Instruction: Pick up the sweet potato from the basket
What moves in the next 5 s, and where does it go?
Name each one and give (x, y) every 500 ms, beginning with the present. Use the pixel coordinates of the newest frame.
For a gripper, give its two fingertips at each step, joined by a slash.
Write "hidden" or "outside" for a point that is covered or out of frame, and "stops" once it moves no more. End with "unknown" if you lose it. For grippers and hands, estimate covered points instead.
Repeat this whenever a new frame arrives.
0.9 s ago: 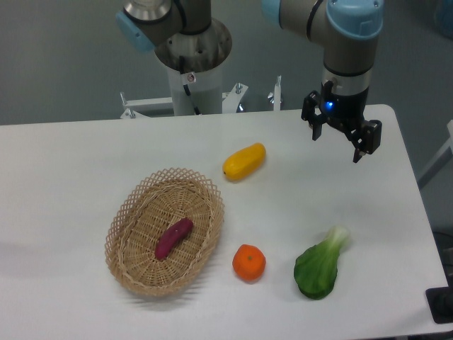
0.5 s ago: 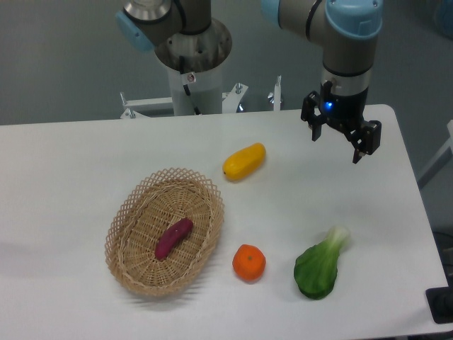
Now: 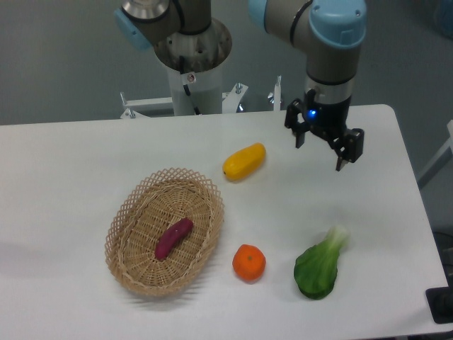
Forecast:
purple sweet potato: (173, 238) (173, 238) (173, 238) (173, 238) (173, 238) (173, 238) (175, 240) (191, 240) (250, 221) (318, 186) (338, 171)
gripper: (339, 166)/(302, 145) (288, 185)/(248, 169) (223, 218)/(186, 202) (190, 237)/(158, 218) (183, 245)/(154, 225) (186, 246)/(158, 224) (178, 242)/(170, 236) (181, 244)/(173, 237) (254, 224)/(244, 217) (334, 181)/(325, 173) (345, 173)/(335, 165)

